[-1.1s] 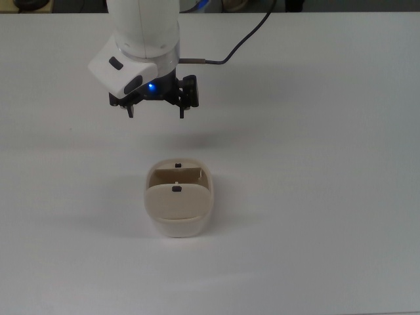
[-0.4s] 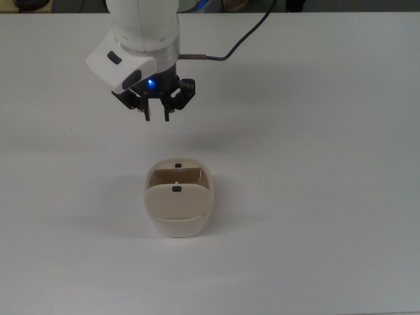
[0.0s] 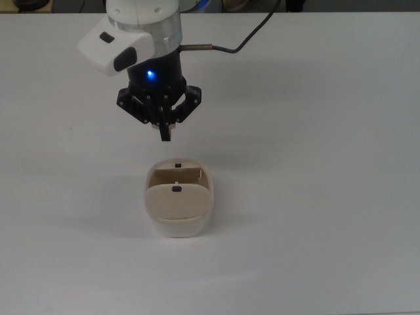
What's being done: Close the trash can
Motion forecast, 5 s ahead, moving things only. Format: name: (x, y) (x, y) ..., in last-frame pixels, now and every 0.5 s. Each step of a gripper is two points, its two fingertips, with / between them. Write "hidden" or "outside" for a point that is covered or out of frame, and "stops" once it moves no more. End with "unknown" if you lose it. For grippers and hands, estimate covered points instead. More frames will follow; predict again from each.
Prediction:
gripper: (167, 138)/(167, 138) (172, 184)/(172, 184) (173, 192)/(173, 192) (170, 184)/(170, 184) (175, 201)/(175, 201) (178, 197)/(178, 197) (175, 177)/(175, 177) (170, 172)/(171, 172) (155, 158)/(158, 158) (140, 109)/(155, 108) (113, 90)/(154, 90)

